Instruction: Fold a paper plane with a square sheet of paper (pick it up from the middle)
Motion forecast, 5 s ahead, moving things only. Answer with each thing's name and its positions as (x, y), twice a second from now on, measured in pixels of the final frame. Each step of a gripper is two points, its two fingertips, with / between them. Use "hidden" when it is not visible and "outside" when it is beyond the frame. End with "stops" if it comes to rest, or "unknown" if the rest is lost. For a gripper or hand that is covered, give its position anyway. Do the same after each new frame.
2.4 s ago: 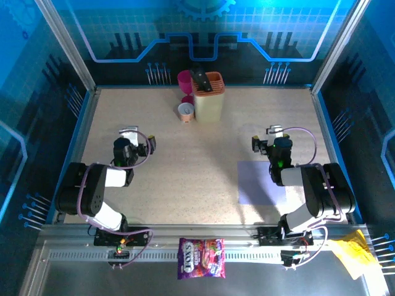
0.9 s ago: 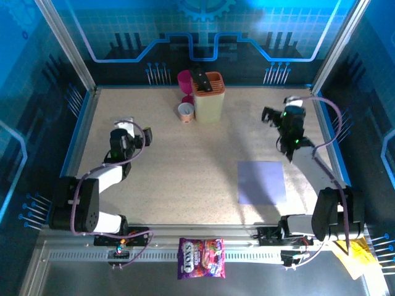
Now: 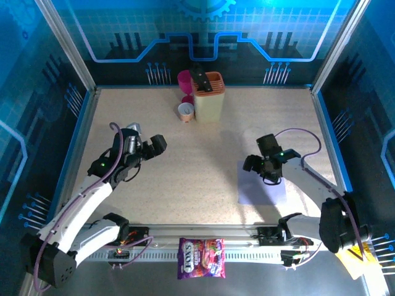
purple paper sheet: (261, 183) (239, 179) (217, 175) (194, 171) (191, 173) stops
robot's left gripper: (142, 150)/(162, 141) (141, 152)/(161, 144) (141, 152)/(160, 144) (143, 154)/(162, 145) (149, 156)/(168, 147) (171, 164)/(193, 158) (178, 173)/(199, 168) (181, 171)/(202, 166) (180, 172)/(201, 169) (179, 173)/(200, 170) (179, 174)/(199, 171)
robot's right gripper: (248, 167)/(266, 175) (238, 176)/(256, 183) (214, 168)/(231, 177) (176, 164)/(192, 172) (180, 153)/(199, 158) (217, 151)/(237, 155) (231, 158)/(251, 162) (230, 161)/(249, 165) stops

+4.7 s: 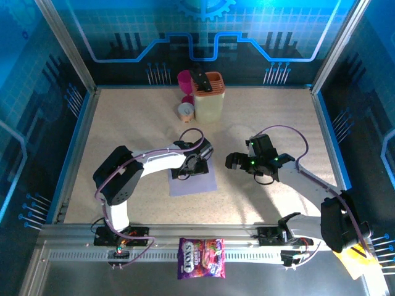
purple paper sheet: (191, 173) (191, 173) (190, 172) (194, 171) (201, 170) (201, 170) (200, 169) (205, 167) (214, 168) (213, 175) (209, 175)
robot's left gripper: (179, 174)/(200, 170) (179, 174)/(199, 172) (180, 174)/(196, 172) (178, 173)/(197, 170) (186, 165)/(206, 162) (188, 166)/(208, 162) (188, 168)/(205, 164) (196, 165)/(205, 164) (209, 165)/(216, 164) (206, 169)/(213, 167) (197, 172)/(208, 170)
robot's right gripper: (228, 163)/(247, 167) (229, 163)/(247, 167) (230, 163)/(248, 168) (230, 163)/(248, 168) (230, 163)/(248, 168) (234, 161)/(252, 167) (236, 160)/(253, 166) (236, 160)/(253, 166) (238, 149)/(255, 159) (236, 133)/(255, 146) (228, 129)/(247, 142)

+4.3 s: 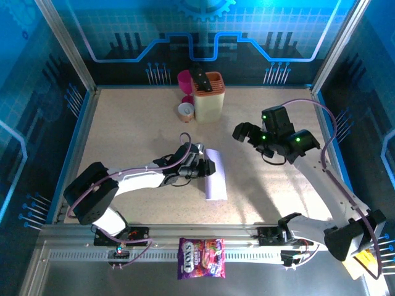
purple paper sheet: (215, 175) (211, 175) (207, 175) (204, 176) (202, 176) (200, 176) stops
robot's left gripper: (207, 170)/(214, 168) (201, 171)/(210, 169) (192, 171)/(204, 168) (184, 173)/(196, 171) (181, 171)/(194, 169) (180, 170)/(193, 169) (180, 171)/(193, 169) (179, 171)/(193, 170) (178, 172)/(192, 171) (175, 172)/(190, 171) (176, 177)/(191, 176)
robot's right gripper: (237, 134)/(256, 145) (232, 129)/(251, 143) (222, 127)/(239, 140) (220, 145)/(237, 150) (215, 157)/(226, 160) (209, 161)/(217, 164) (205, 166)/(211, 169) (204, 166)/(207, 168) (204, 167)/(205, 167) stops

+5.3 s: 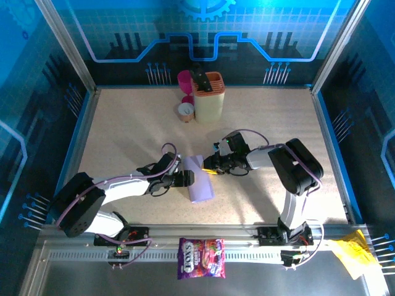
robot's left gripper: (176, 178)/(191, 178) (176, 178)/(191, 177) (177, 176)/(192, 176) (177, 177)/(193, 178) (177, 177)/(193, 178) (178, 176)/(194, 177) (178, 177)/(194, 178) (178, 177)/(194, 178) (178, 177)/(194, 178) (178, 176)/(194, 177) (189, 169)/(197, 169)
robot's right gripper: (202, 168)/(205, 170) (209, 160)/(216, 163) (213, 164)/(220, 165) (213, 165)/(219, 166) (209, 170)/(212, 171) (209, 169)/(212, 169) (213, 163)/(216, 164) (205, 171)/(207, 171) (204, 175)/(204, 175) stops

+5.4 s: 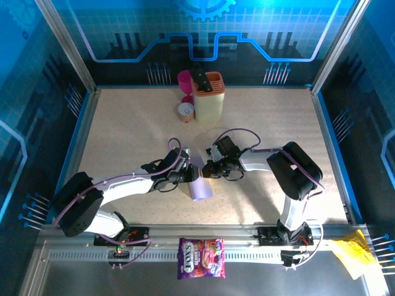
robot's left gripper: (193, 173)/(197, 173) (189, 180)/(193, 180) (188, 176)/(192, 176) (186, 171)/(190, 171) (186, 169)/(190, 169) (185, 163)/(188, 162) (186, 162)/(188, 162) (195, 172)/(197, 172) (191, 188)/(192, 188) (193, 187)/(194, 186) (194, 196)/(195, 196)

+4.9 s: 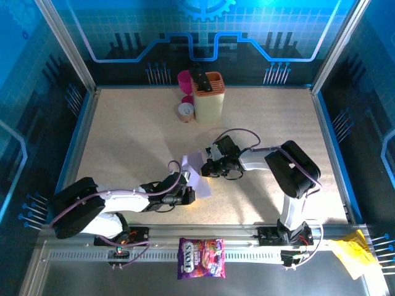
robot's left gripper: (194, 196)/(194, 196) (192, 186)/(193, 186) (186, 156)/(186, 156) (186, 158)/(187, 158) (185, 159)/(185, 159) (194, 166)/(194, 166) (190, 176)/(190, 176) (195, 179)/(196, 179) (193, 192)/(193, 192) (186, 159)/(186, 159) (188, 156)/(188, 156)

